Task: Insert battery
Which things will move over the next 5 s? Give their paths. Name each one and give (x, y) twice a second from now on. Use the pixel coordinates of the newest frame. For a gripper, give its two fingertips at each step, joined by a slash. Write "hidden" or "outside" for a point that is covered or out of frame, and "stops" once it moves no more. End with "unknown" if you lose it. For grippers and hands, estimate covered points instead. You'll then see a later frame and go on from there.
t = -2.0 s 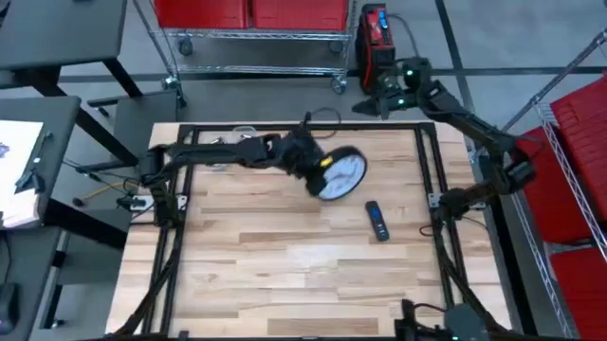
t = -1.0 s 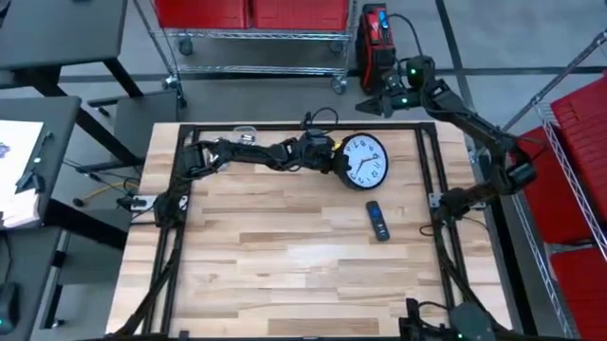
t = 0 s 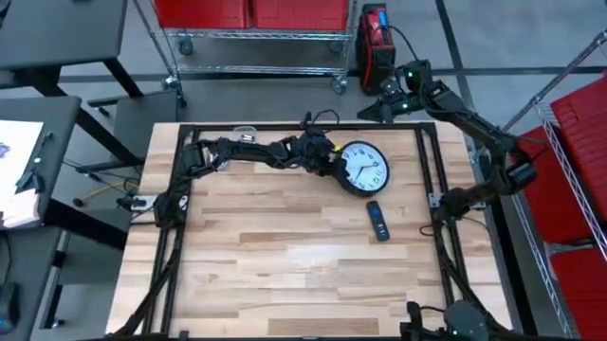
round black wall clock: (362, 169) (362, 169) (360, 174) (359, 175) (359, 175) (367, 169) (374, 162) stops
left gripper: (346, 168)/(340, 172) (345, 166)/(340, 173) (335, 162)/(330, 174) (299, 163)/(292, 174) (257, 166)/(249, 175) (247, 171)/(239, 179) (245, 175)/(238, 182) (247, 172)/(240, 180) (248, 169)/(241, 176) (248, 173)/(241, 181) (246, 177)/(240, 184)
right gripper: (358, 114)/(358, 117) (358, 114)/(358, 117) (359, 118)/(360, 122) (346, 161)/(348, 165) (339, 189)/(341, 193) (345, 188)/(348, 192) (354, 182)/(357, 185) (361, 176)/(366, 180) (368, 169)/(372, 173) (369, 195)/(379, 200) (368, 211)/(381, 210)

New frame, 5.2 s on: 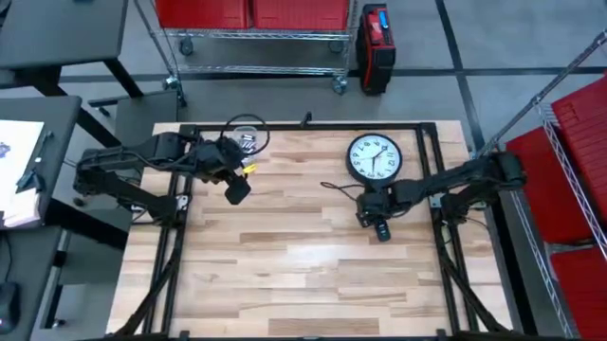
black remote control: (377, 221) (376, 223) (357, 214) (331, 176) (337, 169) (343, 162) (346, 161) (348, 165) (347, 165) (343, 164) (339, 163)
left gripper: (246, 178)/(239, 186) (246, 178)/(240, 185) (254, 177)/(248, 183) (280, 173)/(276, 178) (303, 168)/(300, 177) (326, 163)/(323, 176) (341, 167)/(339, 178) (342, 172)/(340, 179) stops
right gripper: (367, 217)/(382, 214) (368, 220)/(377, 215) (349, 208)/(358, 204) (327, 161)/(336, 167) (334, 153)/(345, 162) (341, 145)/(353, 158) (343, 143)/(357, 158) (344, 146)/(359, 160) (347, 143)/(360, 156) (351, 137)/(360, 148) (354, 130)/(360, 140)

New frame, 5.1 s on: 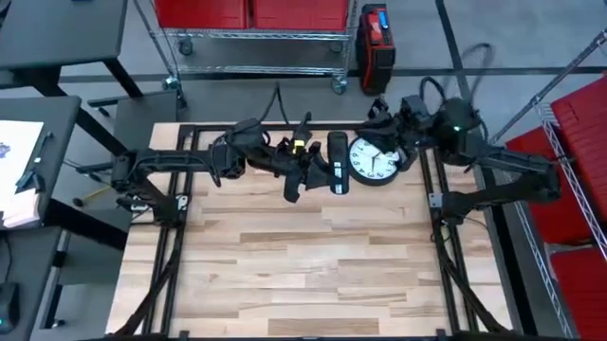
black remote control: (339, 163) (338, 165) (337, 166) (336, 168) (333, 170) (330, 172) (326, 176) (313, 187) (300, 199) (294, 217) (297, 223)
black battery cover with white label: (339, 173) (337, 175) (336, 175) (333, 177) (331, 178) (329, 180) (327, 185) (328, 204) (328, 223) stops
left gripper: (341, 174)/(340, 181) (339, 175)/(337, 182) (336, 176)/(334, 183) (332, 177)/(329, 184) (327, 173)/(324, 180) (322, 170)/(320, 177) (315, 168)/(311, 175) (294, 172)/(289, 180) (273, 177)/(267, 186) (268, 184)/(261, 193) (267, 190)/(260, 199)
right gripper: (355, 129)/(360, 138) (349, 143)/(355, 159) (329, 143)/(333, 159) (330, 148)/(335, 159) (327, 150)/(333, 161) (324, 153)/(331, 163) (319, 158)/(327, 166) (306, 171)/(316, 177) (293, 185)/(304, 189) (287, 203)/(299, 206) (289, 207)/(303, 210)

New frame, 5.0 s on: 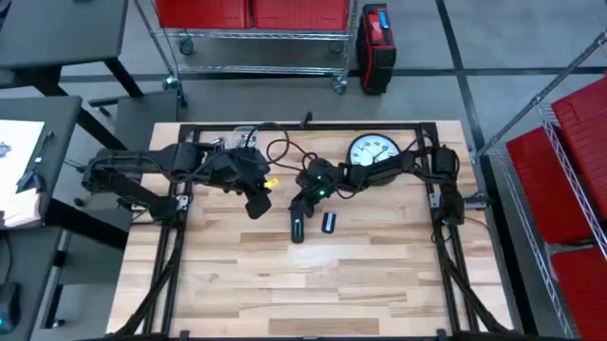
left gripper: (267, 190)/(260, 199) (259, 164)/(252, 171) (252, 137)/(243, 144) (250, 134)/(242, 139) (250, 137)/(242, 141) (250, 139)/(243, 143) (250, 142)/(244, 145) (250, 143)/(245, 146) (249, 143)/(245, 146) (250, 144)/(246, 146) (252, 138)/(249, 140)
right gripper: (289, 207)/(303, 210) (306, 167)/(313, 175) (323, 126)/(324, 141) (332, 118)/(333, 132) (339, 118)/(339, 129) (341, 116)/(338, 126) (342, 118)/(342, 130) stops

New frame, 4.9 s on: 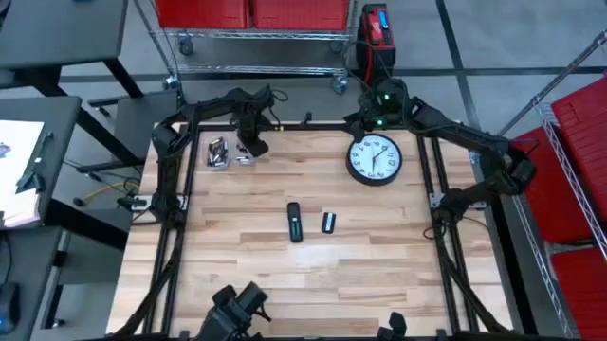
left gripper: (250, 140)/(247, 142) (261, 129)/(257, 131) (276, 141)/(273, 144) (279, 169)/(275, 172) (257, 167)/(253, 170) (248, 166)/(244, 169) (249, 166)/(245, 169) (263, 167)/(259, 170) (293, 179)/(291, 183) (301, 186)/(299, 190) (300, 187)/(298, 191)
right gripper: (343, 118)/(342, 130) (342, 121)/(337, 131) (344, 151)/(340, 162) (325, 184)/(326, 198) (293, 206)/(307, 212) (291, 211)/(303, 214) (308, 202)/(312, 213) (323, 171)/(327, 181) (347, 148)/(346, 159) (325, 174)/(326, 184) (305, 182)/(304, 194)

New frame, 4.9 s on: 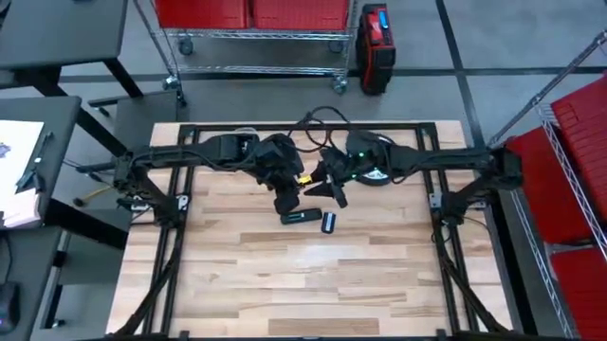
small battery: (303, 189) (302, 189) (301, 189) (304, 193) (308, 197) (306, 203) (298, 213) (296, 219) stops
left gripper: (300, 187)/(298, 190) (299, 187)/(297, 191) (298, 188)/(296, 191) (291, 189)/(288, 194) (283, 190)/(279, 198) (273, 201)/(269, 210) (275, 214)/(271, 221) (282, 220)/(279, 227) (282, 221)/(278, 228) (283, 224)/(279, 231) (287, 230)/(284, 236)
right gripper: (305, 182)/(304, 194) (302, 185)/(302, 196) (300, 187)/(301, 192) (304, 190)/(305, 194) (310, 194)/(311, 198) (308, 200)/(309, 204) (300, 210)/(301, 214) stops

